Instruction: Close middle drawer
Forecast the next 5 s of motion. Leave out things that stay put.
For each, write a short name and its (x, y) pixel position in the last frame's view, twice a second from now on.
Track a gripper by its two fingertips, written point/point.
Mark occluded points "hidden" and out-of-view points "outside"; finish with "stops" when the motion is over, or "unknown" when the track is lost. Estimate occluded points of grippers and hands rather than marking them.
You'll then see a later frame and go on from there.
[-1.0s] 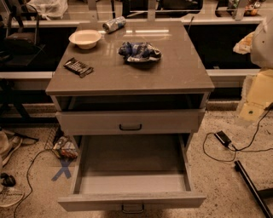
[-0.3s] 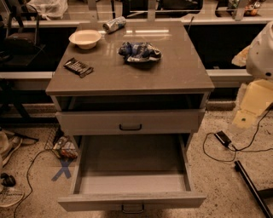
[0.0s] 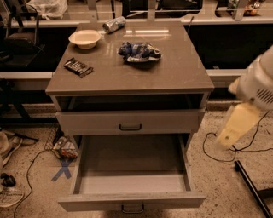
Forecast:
gray drawer with black handle: (132, 173) (132, 173) (132, 173) (132, 173) (132, 173) (132, 173) (132, 173) (132, 173) (132, 173) (132, 167) (132, 165)
robot gripper: (219, 149)/(217, 140) (204, 166)/(201, 158) (199, 171)/(196, 164) (192, 185)/(189, 179) (180, 209)/(177, 204) (179, 211)/(176, 207) (175, 216)/(172, 216) (181, 216)/(179, 216) (185, 215)/(183, 210) (182, 211)/(181, 206) (182, 209)/(181, 204)

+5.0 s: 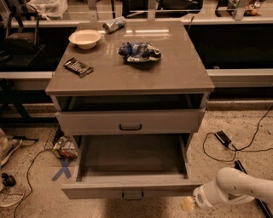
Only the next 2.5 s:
gray drawer with black handle: (132, 165) (132, 162) (132, 156) (132, 147) (132, 142) (132, 140)
robot gripper: (182, 209)/(181, 204) (178, 196)/(177, 191) (174, 186)/(173, 181) (169, 178)/(168, 174) (165, 166)/(164, 162) (160, 155)/(159, 151)

